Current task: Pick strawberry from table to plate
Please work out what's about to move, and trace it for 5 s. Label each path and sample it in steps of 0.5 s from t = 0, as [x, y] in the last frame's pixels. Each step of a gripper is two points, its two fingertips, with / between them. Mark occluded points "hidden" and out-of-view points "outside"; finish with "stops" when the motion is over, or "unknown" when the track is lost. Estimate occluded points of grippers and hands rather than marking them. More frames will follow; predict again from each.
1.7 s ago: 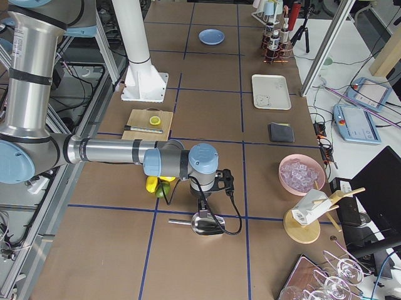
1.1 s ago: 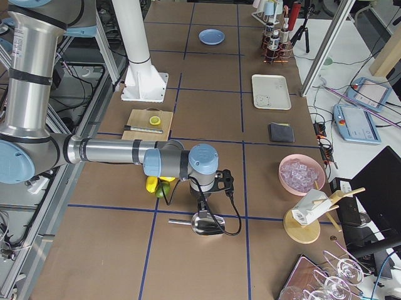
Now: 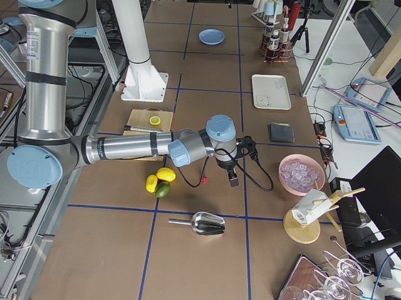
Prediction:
blue plate: [211, 37] [211, 37] [211, 37] [211, 37] [212, 38] [216, 41] [217, 53] [212, 78] [209, 87] stops
robot's left gripper: [236, 7]/[229, 12] [232, 17]/[224, 20] [223, 29]/[220, 31] [218, 33]/[216, 35] [216, 35]/[216, 35] [222, 37]/[221, 37] [224, 58]/[224, 58] [217, 78]/[217, 78] [214, 80]/[213, 81] [221, 66]/[217, 70] [231, 37]/[227, 42]
robot's right gripper: [227, 164]/[233, 183] [226, 163]/[233, 182] [224, 164]/[230, 183] [223, 165]/[229, 183] [223, 164]/[230, 183] [224, 164]/[230, 182] [224, 164]/[230, 182] [224, 163]/[231, 182] [225, 162]/[232, 180] [229, 151]/[236, 169] [231, 136]/[240, 152]

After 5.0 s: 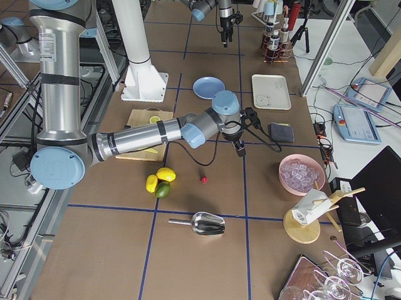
red strawberry: [204, 180] [204, 180] [204, 180] [204, 180] [204, 180] [204, 180] [204, 180] [207, 154] [210, 121] [214, 88] [211, 88]
robot's left gripper: [230, 40]/[227, 45] [237, 13]/[234, 19] outside/[222, 0] outside stops
robot's right gripper: [231, 136]/[240, 152] [230, 134]/[239, 150] [230, 134]/[239, 150] [227, 137]/[236, 154] [213, 149]/[219, 165] [206, 168]/[211, 183] [202, 174]/[207, 186] [207, 167]/[209, 173] [220, 121]/[221, 126] [215, 86]/[216, 91] [210, 85]/[210, 88]

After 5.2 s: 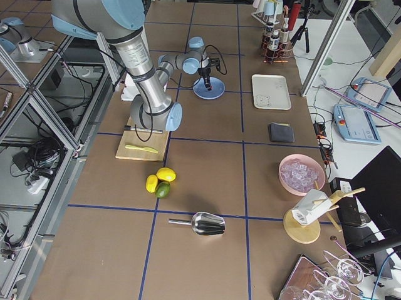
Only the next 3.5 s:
robot's right gripper: [209, 87]/[210, 90] [210, 82]/[210, 90] [223, 81]/[224, 92] [236, 115]/[243, 127] [227, 165]/[235, 183] [204, 193]/[206, 214] [200, 194]/[201, 215] [196, 195]/[197, 216]

